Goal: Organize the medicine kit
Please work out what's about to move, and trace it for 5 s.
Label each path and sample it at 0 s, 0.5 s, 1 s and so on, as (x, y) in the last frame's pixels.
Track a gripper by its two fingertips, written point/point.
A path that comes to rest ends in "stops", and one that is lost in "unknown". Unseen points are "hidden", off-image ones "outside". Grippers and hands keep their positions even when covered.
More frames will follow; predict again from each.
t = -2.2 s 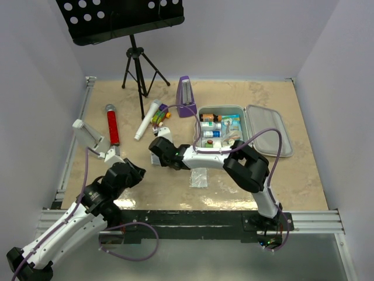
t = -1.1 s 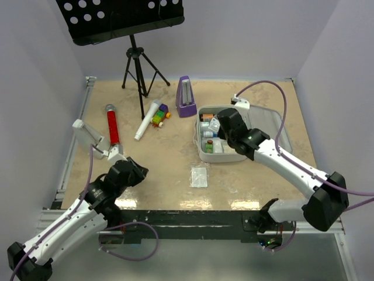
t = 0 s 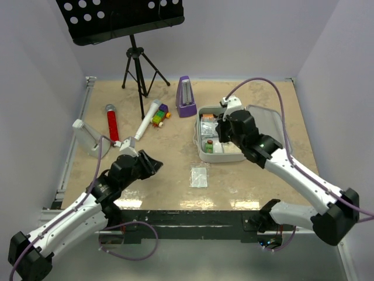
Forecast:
clear bag of blue-and-white wipes: (209, 128) (190, 138) (184, 140) (181, 139) (176, 137) (174, 134) (176, 133) (172, 130) (168, 127) (186, 124) (207, 121)
robot's left gripper: (156, 165)/(162, 163) (174, 138)/(184, 139) (175, 136)/(184, 138) (178, 137)/(178, 137) (169, 134)/(169, 135) (173, 134)/(173, 134) (171, 135)/(171, 135) (166, 126)/(167, 126) (169, 127)/(169, 127) (167, 126)/(170, 130) (162, 131)/(169, 138)
robot's right gripper: (217, 128)/(217, 128) (194, 139)/(194, 139) (189, 139)/(189, 139) (186, 141)/(192, 137) (180, 138)/(191, 136) (178, 126)/(188, 129) (177, 126)/(186, 130) (187, 129)/(196, 136) (175, 123)/(182, 131) (177, 124)/(177, 124) (204, 113)/(204, 113)

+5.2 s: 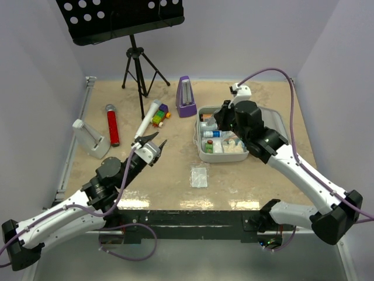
clear bag of blue-and-white wipes: (214, 120) (221, 128) (225, 132) (230, 135) (233, 137) (234, 141) (234, 142) (232, 140) hidden hidden hidden
robot's left gripper: (159, 132)/(167, 139) (165, 137)/(173, 142) (167, 141)/(174, 145) (168, 142)/(175, 146) (168, 143)/(174, 147) (171, 146)/(177, 150) (172, 147)/(179, 151) (167, 149)/(175, 152) (158, 157)/(175, 158) (182, 174)/(200, 180) (188, 174)/(196, 177)
robot's right gripper: (216, 115)/(216, 115) (222, 128)/(222, 128) (220, 132)/(220, 132) (239, 136)/(239, 136) (237, 132)/(253, 132) (234, 134)/(238, 134) (231, 139)/(237, 139) (212, 124)/(225, 124) (204, 141)/(216, 141) (208, 140)/(220, 141) (212, 144)/(224, 145)

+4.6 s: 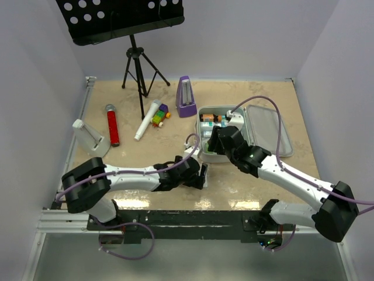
clear bag of blue-and-white wipes: hidden hidden hidden (221, 149) (217, 152) (210, 158) (203, 163) (204, 165) (205, 166) (205, 165) (199, 164)
clear bag of white gauze: (199, 176) (199, 176) (182, 171) (166, 166) (163, 160) (172, 154) (178, 146) (175, 141) (169, 138) (178, 140) (176, 140)
grey medicine case with hinged lid: (243, 133) (243, 133) (238, 139) (234, 144) (228, 151) (221, 158) (215, 163) (215, 163) (215, 163) (215, 163) (210, 160)
robot's left gripper: (187, 174)/(204, 180) (191, 174)/(193, 175) (176, 175)/(176, 175) (159, 168)/(159, 168) (149, 166)/(149, 166) (157, 160)/(157, 160) (171, 147)/(171, 147) (167, 143)/(167, 143) (162, 139)/(162, 139) (181, 144)/(181, 144) (171, 142)/(171, 142)
robot's right gripper: (210, 141)/(222, 142) (212, 144)/(225, 145) (208, 146)/(221, 146) (199, 152)/(210, 151) (171, 173)/(181, 169) (179, 160)/(192, 158) (201, 170)/(214, 171) (201, 173)/(214, 174) (203, 172)/(217, 175) (203, 175)/(216, 178) (204, 176)/(217, 180)

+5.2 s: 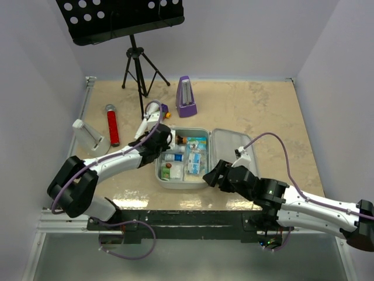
clear bag of blue-and-white wipes: (195, 163) (184, 158) (184, 157) (184, 157) (184, 152) (183, 150) (183, 150) (183, 149) (183, 148) stops
clear bag of white gauze: (171, 139) (157, 142) (157, 142) (157, 142) (157, 143) (157, 143) (158, 144) (158, 145) (159, 147) (159, 148) (156, 133)
grey medicine case with hinged lid: (206, 157) (196, 152) (196, 151) (197, 151) (198, 142) (196, 142) (195, 143) (194, 139) (192, 134) (191, 130) (190, 128)
robot's left gripper: (162, 141)/(162, 141) (148, 143)/(148, 143) (149, 145)/(149, 145) (150, 145)/(150, 145) (150, 146)/(150, 146) (151, 146)/(151, 146) (151, 147)/(151, 147) (152, 148)/(152, 148) (152, 148)/(152, 148) (152, 148)/(152, 148) (153, 137)/(153, 137)
robot's right gripper: (204, 176)/(217, 180) (205, 181)/(219, 188) (207, 172)/(213, 184) (216, 158)/(217, 171) (211, 144)/(220, 153) (207, 149)/(216, 157) (209, 157)/(216, 167) (207, 147)/(212, 159) (209, 129)/(215, 138) (208, 116)/(220, 119) (205, 116)/(218, 116)

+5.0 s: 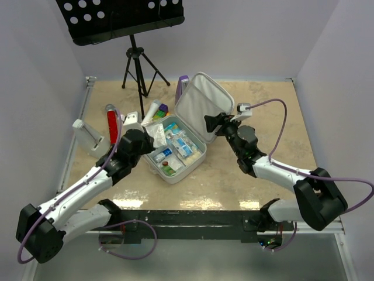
clear bag of white gauze: (155, 134) (174, 108) (189, 92) (192, 89) (191, 84) (193, 82) (198, 82) (202, 84) (204, 90) (202, 95) (198, 97)
grey medicine case with hinged lid: (190, 128) (187, 128) (185, 128) (184, 128) stops
robot's left gripper: (152, 138)/(152, 138) (170, 110)/(170, 110) (185, 92)/(185, 92) (186, 93)/(186, 93) (187, 88)/(187, 88) (190, 84)/(190, 84) (196, 85)/(196, 85) (200, 86)/(200, 86) (200, 89)/(202, 93) (197, 86)/(201, 93) (188, 85)/(195, 96)
robot's right gripper: (205, 116)/(218, 116) (202, 118)/(216, 115) (196, 120)/(210, 114) (194, 122)/(207, 116) (191, 126)/(204, 119) (192, 127)/(204, 120) (192, 128)/(203, 121) stops

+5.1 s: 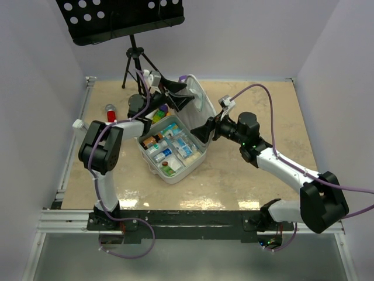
clear bag of white gauze: (197, 98) (194, 98) (193, 100) (192, 102) (192, 105) (192, 106) (191, 106) (188, 106) (187, 106) stops
robot's left gripper: (186, 84)/(194, 96) (179, 80)/(187, 91) (180, 75)/(189, 86) (187, 74)/(190, 77) (186, 81)/(186, 81) (193, 91)/(193, 91) (186, 94)/(186, 94) (187, 96)/(187, 96) (189, 110)/(189, 110) (186, 104)/(186, 104) (174, 94)/(174, 94)

